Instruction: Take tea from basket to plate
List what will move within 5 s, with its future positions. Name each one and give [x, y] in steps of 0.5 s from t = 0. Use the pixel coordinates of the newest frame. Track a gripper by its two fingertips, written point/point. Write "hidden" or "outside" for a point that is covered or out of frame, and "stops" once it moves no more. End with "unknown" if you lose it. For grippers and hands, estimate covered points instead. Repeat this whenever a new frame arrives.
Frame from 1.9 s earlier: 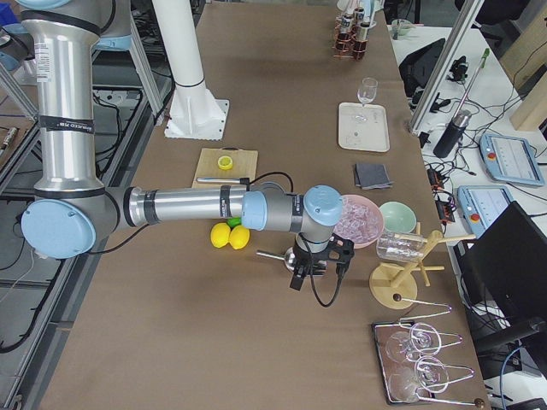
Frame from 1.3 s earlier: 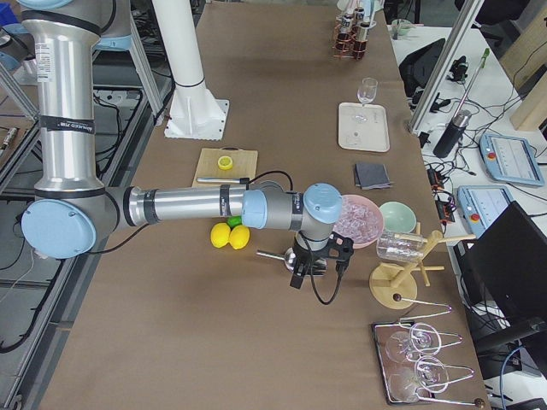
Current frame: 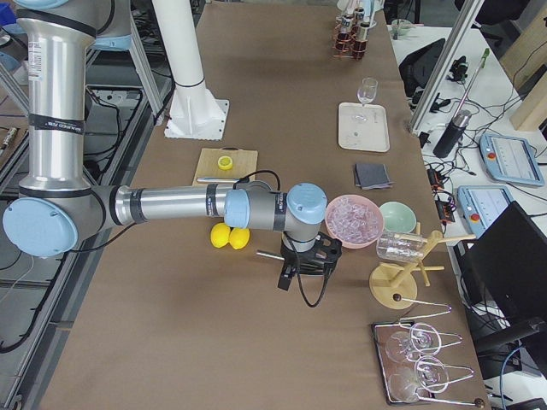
robot's left gripper: outside/[303, 1] outside/[302, 1] outside/[302, 1] outside/[302, 1] outside/[305, 0] outside outside outside outside outside outside

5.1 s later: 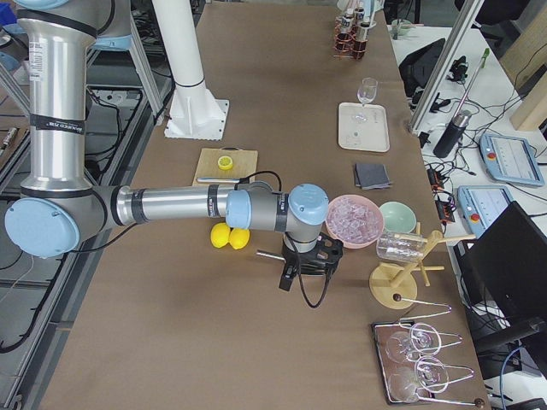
copper wire basket: [350, 36] [350, 36] [348, 35] [345, 32] [336, 33] [328, 35] [315, 52] [301, 72] [290, 89] [288, 97] [289, 99]
tea bottle: [361, 41] [361, 41] [359, 40] [356, 37] [348, 38] [339, 40] [327, 59] [314, 81] [303, 100] [301, 107] hidden
tea bottle: [344, 32] [344, 32] [342, 30] [339, 26] [330, 26] [321, 27] [308, 46] [294, 67] [283, 86] [281, 93] [281, 96]
tea bottle: [356, 26] [356, 26] [356, 24] [354, 21] [346, 21] [338, 21] [326, 39] [314, 59] [303, 77] [303, 84] [303, 86]
robot's left gripper: outside outside outside outside outside outside [331, 9]/[327, 9] [316, 31]/[311, 31] [301, 49]/[296, 49] [299, 57]/[293, 57] [300, 62]/[295, 61]
robot's right gripper: [296, 258]/[286, 285] [296, 259]/[286, 286] [296, 259]/[286, 286] [296, 259]/[286, 286] [296, 259]/[286, 286] [296, 259]/[286, 286] [296, 259]/[286, 286] [296, 259]/[286, 286] [298, 253]/[290, 279] [315, 225]/[312, 251] [331, 181]/[338, 204]

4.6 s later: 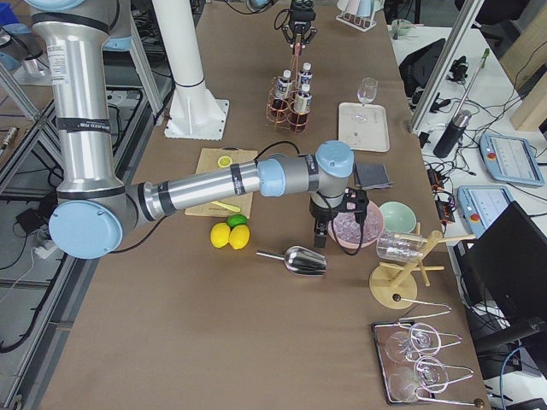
robot's right gripper: [320, 217]/[318, 243] [332, 175]/[339, 198] [336, 140]/[347, 161] [340, 105]/[351, 125] [331, 88]/[341, 107] [323, 79]/[332, 96] [312, 83]/[321, 99] [302, 86]/[311, 100] [302, 91]/[310, 103] stops

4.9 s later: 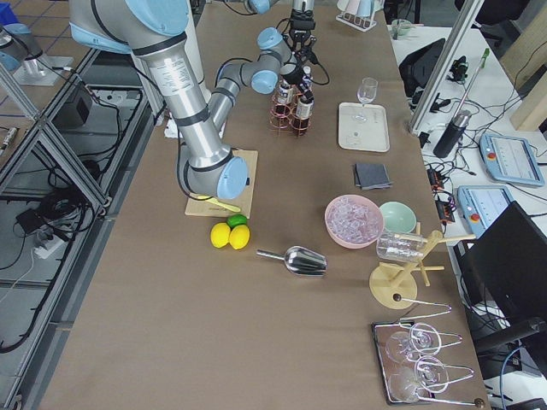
copper wire basket: [291, 102] [291, 101] [291, 100] [291, 100] [292, 101] [294, 101] [295, 101] [297, 99] [300, 97] [313, 77] [328, 56]
tea bottle: [303, 113] [303, 110] [303, 107] [304, 104] [307, 100] [311, 94] [320, 85] [340, 96] [362, 113] [364, 118] [363, 122]
tea bottle: [283, 99] [283, 99] [283, 98] [283, 99] [284, 99] [286, 100] [286, 100] [288, 98] [291, 96] [306, 77] [321, 57]
robot's left gripper: [298, 66]/[293, 65] [299, 67]/[294, 66] [299, 67]/[294, 66] [299, 66]/[294, 66] [300, 66]/[295, 65] [299, 65]/[294, 65] [299, 65]/[294, 65] [299, 65]/[294, 64] [306, 58]/[300, 58] [320, 44]/[315, 44] [337, 24]/[332, 24]
robot's right gripper: [306, 93]/[312, 100] [305, 94]/[309, 99] [305, 91]/[308, 95] [307, 84]/[310, 89] [310, 82]/[313, 87] [312, 75]/[315, 80] [324, 60]/[327, 66] [341, 68]/[344, 74] [366, 89]/[370, 94] [376, 98]/[380, 103] [369, 101]/[373, 106]

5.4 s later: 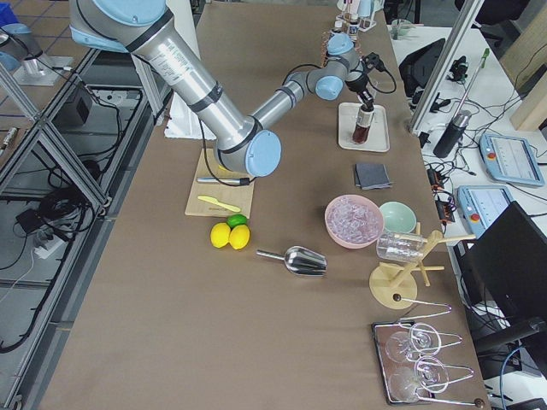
copper wire basket: [339, 41] [349, 30] [352, 27] [352, 28] [352, 30] [350, 31] stops
tea bottle: [333, 41] [341, 25] [344, 20] [344, 22] [344, 23] [343, 25] [341, 26] stops
tea bottle: [350, 35] [357, 20] [360, 16] [360, 18] [361, 20] [359, 21] [358, 23] stops
robot's left gripper: [349, 8]/[345, 9] outside outside outside outside outside outside outside outside outside outside
robot's right gripper: [366, 102]/[370, 107] [362, 104]/[367, 109] [357, 98]/[368, 110] [360, 96]/[371, 108] [360, 100]/[370, 115] [340, 153]/[347, 171] [315, 201]/[321, 222] [297, 239]/[297, 268] [283, 258]/[275, 288] [283, 257]/[273, 287] [282, 261]/[272, 291]

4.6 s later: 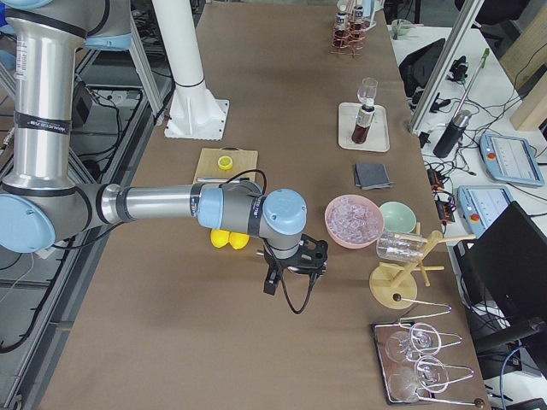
robot's left gripper: outside outside outside outside outside outside/[296, 1] stops

